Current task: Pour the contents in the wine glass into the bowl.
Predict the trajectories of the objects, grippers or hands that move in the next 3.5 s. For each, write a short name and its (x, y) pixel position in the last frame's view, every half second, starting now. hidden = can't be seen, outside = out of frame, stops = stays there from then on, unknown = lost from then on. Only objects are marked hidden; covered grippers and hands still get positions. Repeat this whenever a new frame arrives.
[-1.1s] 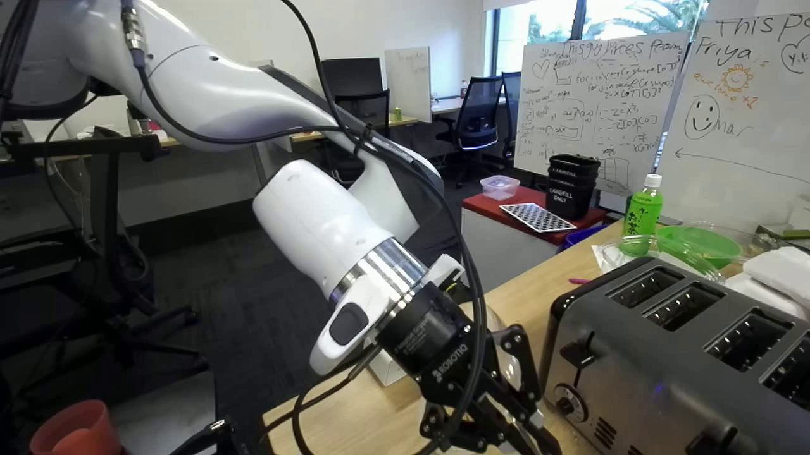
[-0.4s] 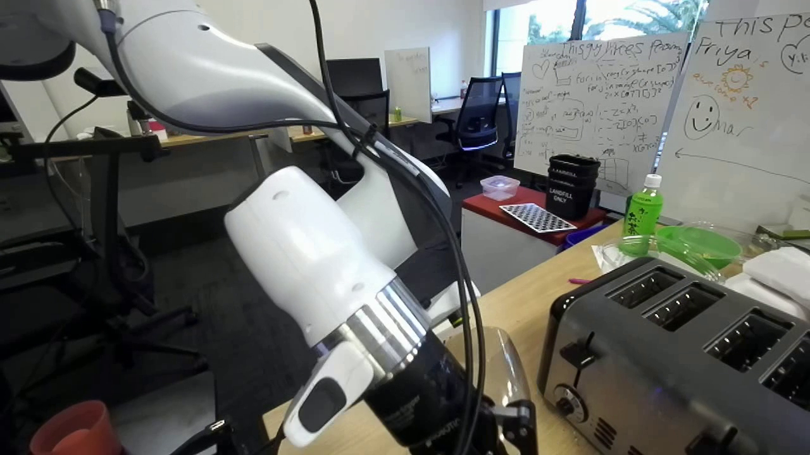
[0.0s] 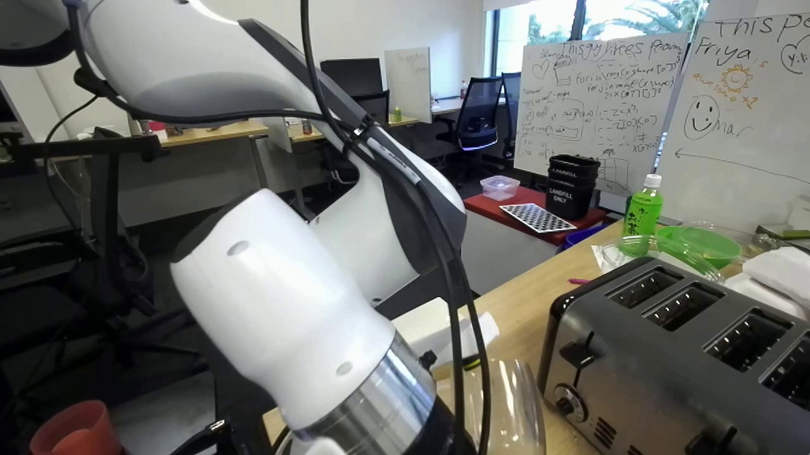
clear wine glass: (499, 415) (512, 427) (540, 418) (534, 420) stops

